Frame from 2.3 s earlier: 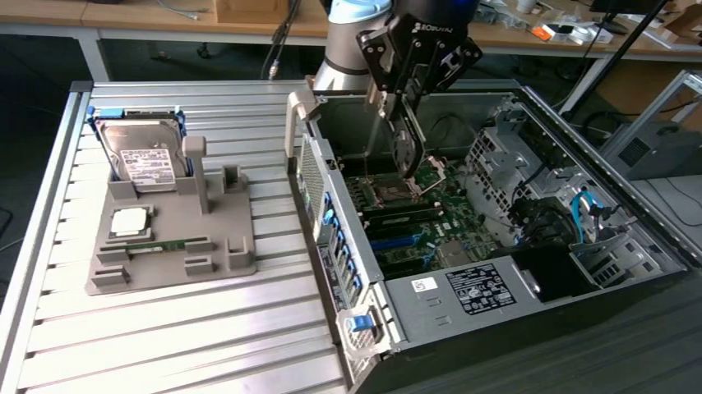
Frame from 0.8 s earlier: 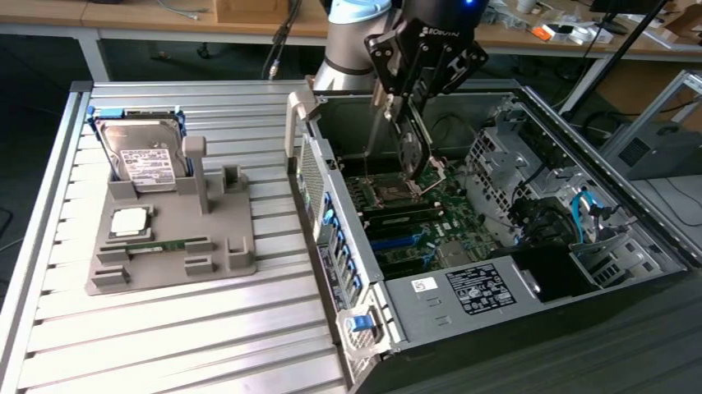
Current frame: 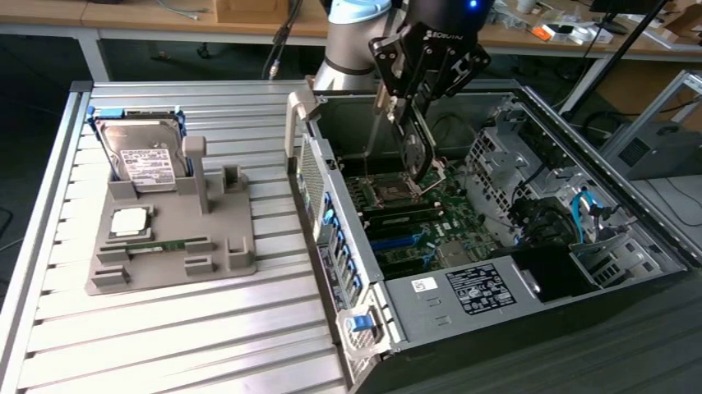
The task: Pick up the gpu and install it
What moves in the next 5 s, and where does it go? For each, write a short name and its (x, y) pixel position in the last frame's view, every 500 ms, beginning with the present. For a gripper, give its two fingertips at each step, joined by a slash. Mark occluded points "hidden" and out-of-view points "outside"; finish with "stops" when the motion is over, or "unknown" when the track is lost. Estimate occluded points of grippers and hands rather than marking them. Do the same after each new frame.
graphics card: (410, 135) (412, 135) (413, 136) (415, 137) (417, 138) (419, 139) (421, 139) (423, 140) (425, 141) stops
gripper: (414, 118)/(401, 118) (415, 119)/(402, 119) (417, 120)/(404, 120) (419, 121)/(406, 121) (421, 121)/(409, 121) (423, 122)/(411, 122) (425, 123)/(413, 123) (427, 124)/(415, 124) (429, 125)/(417, 125) stops

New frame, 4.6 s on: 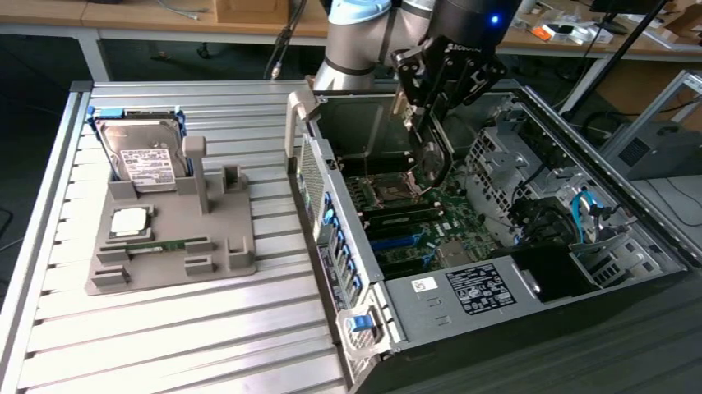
graphics card: (428, 141) (430, 141) (432, 142) (434, 142) (436, 142) (438, 142) (440, 143) (442, 143) (443, 143) stops
gripper: (432, 125)/(419, 126) (433, 126)/(421, 126) (436, 127)/(424, 127) (438, 128)/(426, 128) (440, 129)/(428, 129) (441, 129)/(429, 130) (444, 130)/(432, 130) (446, 130)/(434, 131) (448, 131)/(436, 131) stops

